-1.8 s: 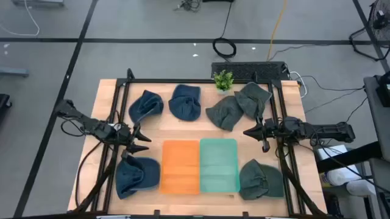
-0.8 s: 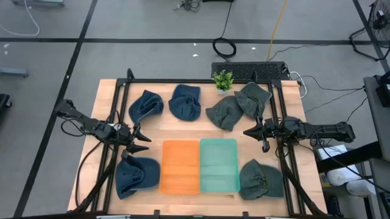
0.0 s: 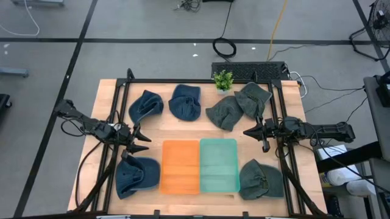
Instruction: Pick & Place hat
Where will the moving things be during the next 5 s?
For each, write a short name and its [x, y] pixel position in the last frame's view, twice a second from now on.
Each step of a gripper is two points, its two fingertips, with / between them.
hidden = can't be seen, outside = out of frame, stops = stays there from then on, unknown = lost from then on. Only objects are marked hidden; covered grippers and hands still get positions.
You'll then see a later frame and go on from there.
robot's right gripper: [242, 135]/[242, 135] [242, 131]/[242, 131] [242, 132]/[242, 130] [244, 132]/[243, 125] [245, 125]/[244, 118] [242, 117]/[242, 110] [240, 111]/[240, 103] [230, 113]/[231, 106] [226, 111]/[229, 105] [227, 102]/[234, 92] [235, 90]/[243, 83]

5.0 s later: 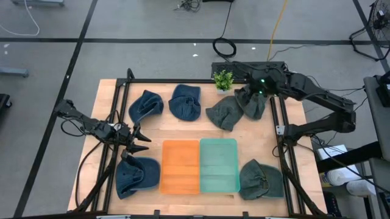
robot's right gripper: [235, 90]/[243, 83] [246, 98]/[253, 89] [246, 103]/[253, 95] [247, 110]/[253, 102] [250, 113]/[255, 105] [248, 116]/[254, 108] [247, 118]/[251, 110] [246, 120]/[251, 112] [248, 116]/[250, 113] [249, 114]/[249, 114] [255, 109]/[255, 109]

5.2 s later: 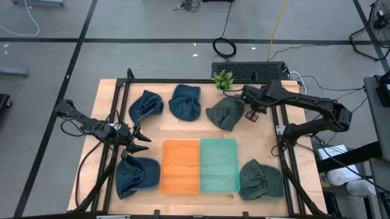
dark green cap: [256, 97] [256, 89] [255, 81] [254, 74] [246, 74] [234, 79] [222, 84] [218, 115] [217, 137] [225, 158] [228, 170]
robot's right gripper: [257, 105]/[257, 105] [265, 87]/[265, 87] [268, 76]/[268, 76] [269, 65]/[269, 65] [253, 65]/[253, 65] [242, 62]/[242, 62] [241, 71]/[241, 71] [240, 105]/[240, 105] [235, 134]/[235, 134] [237, 155]/[237, 155] [234, 173]/[234, 173]

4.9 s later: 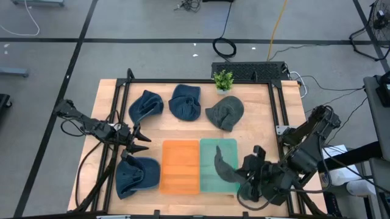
dark green cap: [229, 169] [224, 175] [219, 174] [219, 173] [218, 172] stops
robot's right gripper: [235, 172]/[235, 172] [234, 173]/[234, 173] [231, 178]/[231, 178] [227, 169]/[227, 169] [222, 159]/[222, 159] [220, 156]/[220, 156] [221, 157]/[221, 155] [221, 156]/[220, 147] [221, 151]/[221, 139] [224, 147]/[224, 133] [236, 145]/[237, 132]

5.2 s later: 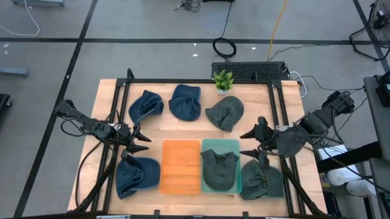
robot's right gripper: [240, 152]/[241, 139] [251, 167]/[250, 153] [270, 191]/[265, 175] [285, 202]/[280, 186] [273, 203]/[269, 187] [265, 206]/[260, 190] [258, 208]/[255, 193] [266, 205]/[263, 192] [269, 200]/[268, 187] [271, 203]/[271, 191] [272, 198]/[272, 194]

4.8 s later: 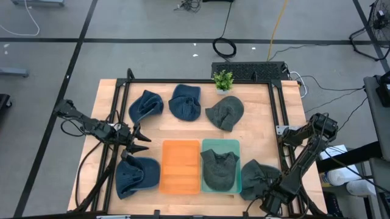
dark green cap: [260, 181] [261, 185] [261, 187] [259, 187] [258, 187] [253, 184] [240, 172] [222, 145] [200, 131] [193, 124] [193, 128]
robot's left gripper: [151, 141]/[148, 148] [151, 141]/[148, 148] [151, 141]/[148, 148] [151, 141]/[148, 148] [151, 141]/[148, 148] [151, 141]/[148, 148] [151, 141]/[148, 148] [151, 139]/[149, 146] [150, 137]/[147, 143] [144, 128]/[141, 136] [146, 121]/[143, 131]
robot's right gripper: [272, 200]/[272, 191] [275, 197]/[275, 197] [284, 198]/[284, 198] [288, 200]/[288, 200] [282, 195]/[282, 195] [272, 189]/[272, 189] [254, 176]/[254, 176] [231, 156]/[231, 156] [207, 145]/[207, 145] [201, 136]/[201, 136] [207, 140]/[207, 140]

